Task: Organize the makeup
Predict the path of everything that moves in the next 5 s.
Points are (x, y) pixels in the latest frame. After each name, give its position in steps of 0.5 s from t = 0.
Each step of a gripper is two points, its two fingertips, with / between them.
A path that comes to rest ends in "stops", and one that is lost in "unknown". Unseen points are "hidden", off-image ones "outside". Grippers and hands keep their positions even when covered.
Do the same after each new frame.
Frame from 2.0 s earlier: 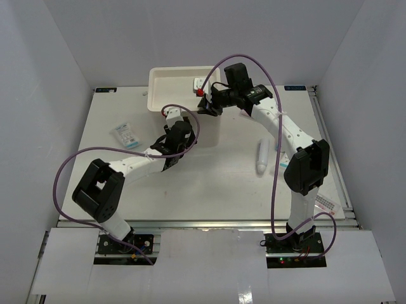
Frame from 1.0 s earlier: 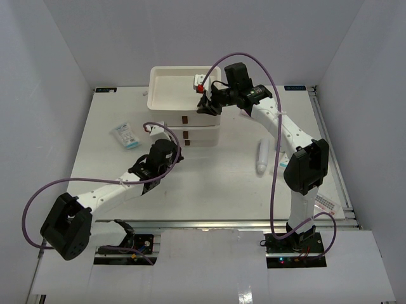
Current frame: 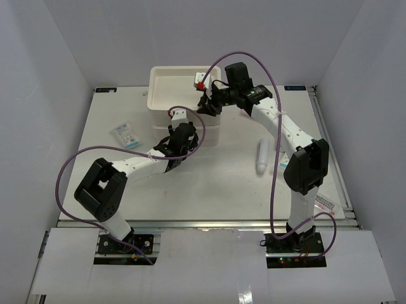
white middle drawer with brown tab: (186, 130) (185, 133) (185, 143) stops
pink and teal bottle: (282, 136) (282, 136) (282, 136) (282, 136) (282, 136) (282, 136) (282, 136) (282, 136) (285, 122) (222, 123) (188, 127)
robot's left gripper: (182, 137)/(193, 136) (187, 138)/(187, 138) (186, 158)/(186, 158) (176, 159)/(193, 157) (177, 150)/(196, 154) (161, 141)/(183, 148) (153, 143)/(175, 150) (152, 142)/(174, 149) (152, 142)/(174, 148) (149, 142)/(171, 147) (142, 142)/(165, 148)
robot's right gripper: (197, 111)/(198, 105) (197, 111)/(198, 105) (197, 111)/(198, 105) (204, 106)/(210, 86) (248, 120)/(262, 106) (277, 132)/(296, 132) (274, 131)/(293, 133) (277, 137)/(286, 139) (277, 127)/(287, 127) (219, 129)/(223, 119) (189, 131)/(192, 121)

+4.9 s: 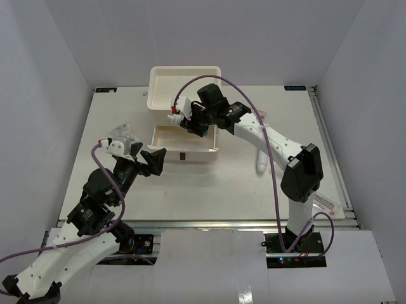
pink and teal bottle: (188, 125) (185, 140) (185, 145) stops
white spray bottle: (263, 156) (263, 156) (263, 156) (263, 156) (263, 156) (255, 143) (226, 129) (195, 133) (191, 132) (190, 132) (189, 137)
robot's left gripper: (143, 142)/(165, 148) (144, 142)/(166, 148) (146, 142)/(168, 149) (149, 143)/(170, 149) (149, 143)/(170, 149) (149, 143)/(171, 149) (149, 142)/(170, 149) (148, 142)/(169, 148) (149, 143)/(170, 149) (177, 162)/(180, 162) (183, 165)/(184, 165)
robot's right gripper: (188, 131)/(191, 120) (191, 132)/(196, 116) (245, 128)/(255, 118) (255, 144)/(272, 144) (256, 151)/(267, 152) (254, 145)/(262, 143) (218, 132)/(222, 122) (182, 134)/(184, 123) (183, 133)/(187, 115) (194, 120)/(195, 100) (191, 118)/(190, 104)

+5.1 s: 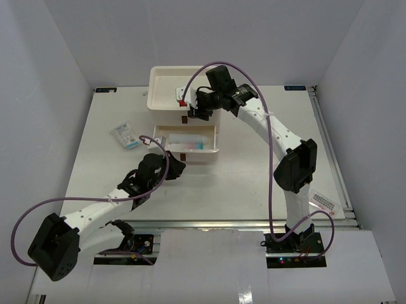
white middle drawer with brown tab: (185, 143) (186, 141) (188, 134) (190, 123) stops
pink and teal bottle: (185, 146) (186, 143) (188, 136) hidden hidden hidden hidden hidden hidden hidden hidden
white spray bottle: (188, 139) (190, 137) (192, 131) hidden hidden hidden hidden hidden hidden hidden hidden
robot's left gripper: (183, 164)/(185, 164) (186, 158)/(187, 157) (187, 143)/(188, 143) (191, 120)/(193, 120) (191, 120)/(193, 119) (184, 122)/(184, 122) (192, 129)/(192, 129) (191, 128)/(193, 127) (184, 144)/(194, 144) (186, 140)/(196, 139) (191, 137)/(191, 137)
robot's right gripper: (191, 117)/(190, 105) (191, 111)/(191, 107) (193, 107)/(193, 103) stops

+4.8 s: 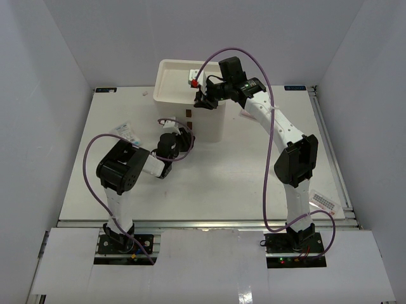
white bottom drawer with brown tab: (191, 134) (191, 134) (189, 144) (188, 148) stops
robot's left gripper: (188, 136)/(194, 136) (188, 140)/(189, 140) (186, 162)/(187, 162) (179, 157)/(193, 156) (172, 154)/(187, 156) (172, 159)/(187, 163) (174, 161)/(189, 164) (174, 161)/(189, 164) (174, 161)/(190, 164) (174, 161)/(189, 164) (170, 149)/(185, 154)
robot's right gripper: (194, 106)/(194, 102) (193, 106)/(194, 103) (194, 107)/(195, 102) (203, 109)/(209, 89) (253, 125)/(267, 112) (303, 186)/(316, 172) (317, 202)/(329, 189) (314, 204)/(325, 192) (312, 208)/(324, 195) (313, 206)/(323, 196) (308, 194)/(316, 183)

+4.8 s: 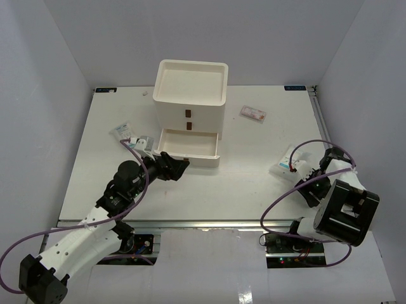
clear eyelash case with dark dots: hidden hidden (198, 137) (195, 143) (192, 148) stops
robot's left gripper: (173, 158)/(188, 161) (163, 144)/(180, 149) (148, 147)/(166, 150) (146, 148)/(165, 150) (149, 149)/(167, 151) stops
robot's right gripper: (310, 206)/(319, 195) (282, 171)/(287, 157) (203, 142)/(205, 127) (191, 144)/(196, 127) (205, 147)/(208, 126) (252, 129)/(262, 116) (249, 117)/(258, 103) (253, 117)/(261, 104) (253, 121)/(260, 106) (254, 122)/(258, 112) (256, 121)/(257, 116)

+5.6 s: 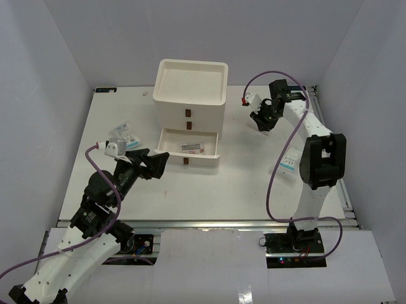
white bottom drawer with brown tab: (188, 148) (188, 148) (188, 148) (188, 148) (188, 148) (189, 145) (191, 138) (192, 133) stops
clear eyelash case with dark dots: (191, 148) (191, 148) (191, 148) (191, 148) (191, 148) (192, 144) (193, 138) hidden hidden hidden hidden
flat pink makeup case: (259, 127) (238, 137) (201, 140) (190, 138) (190, 138) (190, 136) (192, 132) hidden hidden hidden hidden
robot's left gripper: (150, 148)/(168, 152) (150, 149)/(168, 153) (152, 150)/(170, 153) (166, 157)/(179, 158) (179, 172)/(183, 171) (179, 165)/(183, 164) (186, 144)/(189, 143) (183, 136)/(192, 134) (179, 128)/(193, 127) (166, 147)/(181, 147) (161, 154)/(177, 153)
robot's right gripper: (260, 130)/(261, 127) (239, 144)/(240, 140) (197, 142)/(198, 134) (191, 137)/(193, 124) (189, 110)/(194, 88) (194, 107)/(195, 100) (194, 106)/(195, 102) (195, 107)/(196, 100) (211, 94)/(221, 74) (271, 141)/(288, 134) (285, 153)/(304, 160)

